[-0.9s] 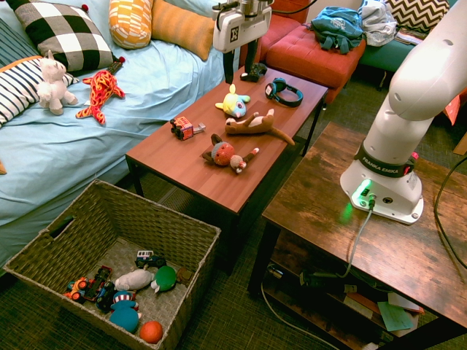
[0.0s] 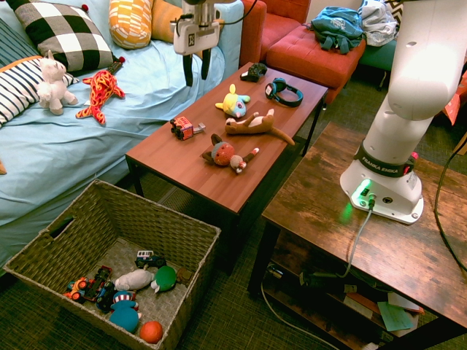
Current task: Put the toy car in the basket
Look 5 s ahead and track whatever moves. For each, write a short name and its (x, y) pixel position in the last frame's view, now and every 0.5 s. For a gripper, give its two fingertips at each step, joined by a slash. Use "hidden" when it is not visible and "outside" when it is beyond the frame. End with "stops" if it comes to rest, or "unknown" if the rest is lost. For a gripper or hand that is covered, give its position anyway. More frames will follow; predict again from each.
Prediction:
red toy fire truck: (185, 128) (185, 128) (185, 128) (185, 128) (185, 128) (187, 130) (161, 120) (146, 126) (147, 147) (146, 159) (142, 168)
robot gripper: (190, 86)/(204, 79) (173, 111)/(191, 105) (172, 122)/(190, 115) (175, 130)/(192, 123) (176, 130)/(191, 123) (179, 131)/(190, 123) (153, 120)/(164, 112) (139, 129)/(149, 117) (144, 154)/(150, 139) (146, 166)/(149, 150) (142, 174)/(144, 159)

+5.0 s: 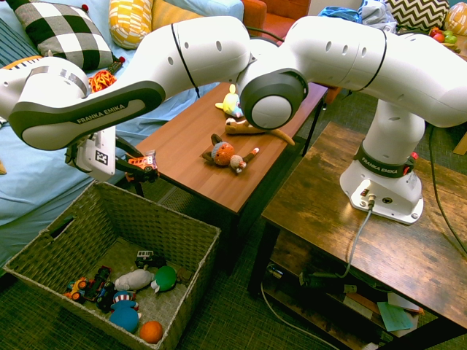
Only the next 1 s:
red toy fire truck: (142, 168) (128, 180) (113, 193)
robot gripper: (142, 174)/(144, 159) (129, 181)/(129, 168) (115, 188)/(114, 177)

